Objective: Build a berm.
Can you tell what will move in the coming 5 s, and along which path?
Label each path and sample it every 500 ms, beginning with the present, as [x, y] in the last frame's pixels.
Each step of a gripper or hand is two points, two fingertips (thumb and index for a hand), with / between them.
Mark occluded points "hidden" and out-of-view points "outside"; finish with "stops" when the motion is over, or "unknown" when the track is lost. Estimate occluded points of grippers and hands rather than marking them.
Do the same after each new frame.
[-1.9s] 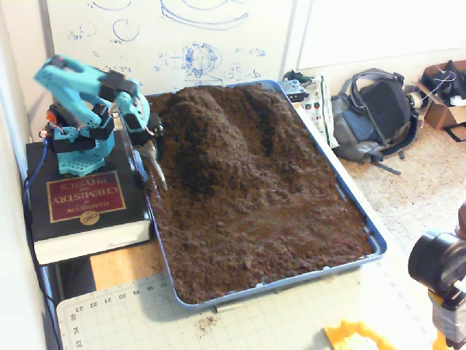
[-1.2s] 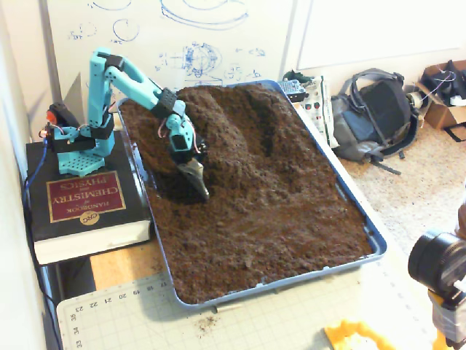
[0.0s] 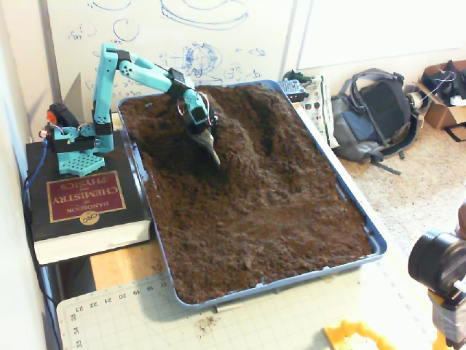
robot gripper with scoop: [218, 166]/[220, 163] [211, 160]/[213, 158] [213, 169]/[216, 167] [174, 159]/[176, 157] [174, 155]/[176, 152] [187, 152]/[189, 150] [210, 132]/[212, 130] [230, 111]/[233, 109] [250, 90]/[253, 87] [273, 120]/[276, 118] [267, 152]/[269, 150]

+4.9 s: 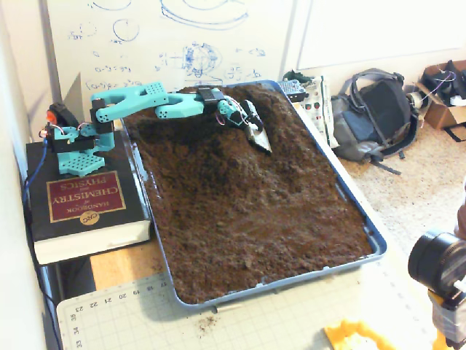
robot gripper with scoop: [269, 152]/[272, 149] [258, 154]/[260, 152] [248, 152]/[250, 150] [246, 145]/[248, 143] [263, 129]/[265, 126] [247, 120]/[250, 117] [247, 127]/[249, 125] [240, 132]/[242, 130] [233, 131]/[235, 129] [265, 131]/[268, 128] [287, 141]/[290, 139]

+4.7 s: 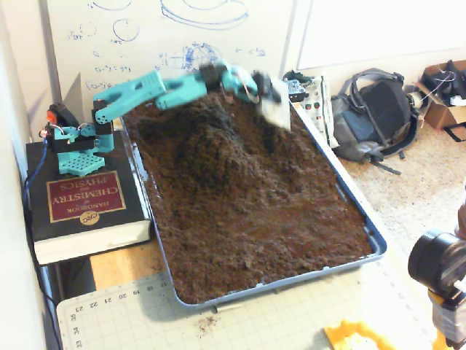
robot gripper with scoop: [288, 131]/[291, 128] [286, 148]/[289, 146] [284, 165]/[287, 163] [281, 179]/[284, 177] [269, 179]/[271, 177] [259, 176]/[261, 174] [251, 173]/[253, 171] [239, 151]/[241, 149] [250, 155]/[253, 153] [251, 158]/[254, 156] [252, 161]/[254, 159]

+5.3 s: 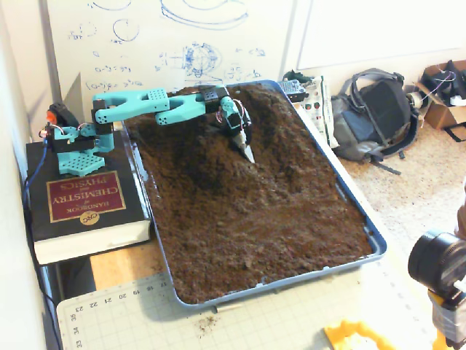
robot gripper with scoop: [253, 163]/[255, 160] [242, 160]/[244, 158] [240, 136]/[242, 133] [205, 113]/[208, 111] [185, 157]/[187, 155] [175, 156]/[178, 154] [164, 160]/[166, 158] [159, 162]/[162, 160] stops
human hand: outside outside outside outside outside outside outside outside [447, 152]/[443, 168] [435, 177]/[431, 194] [424, 201]/[419, 219]

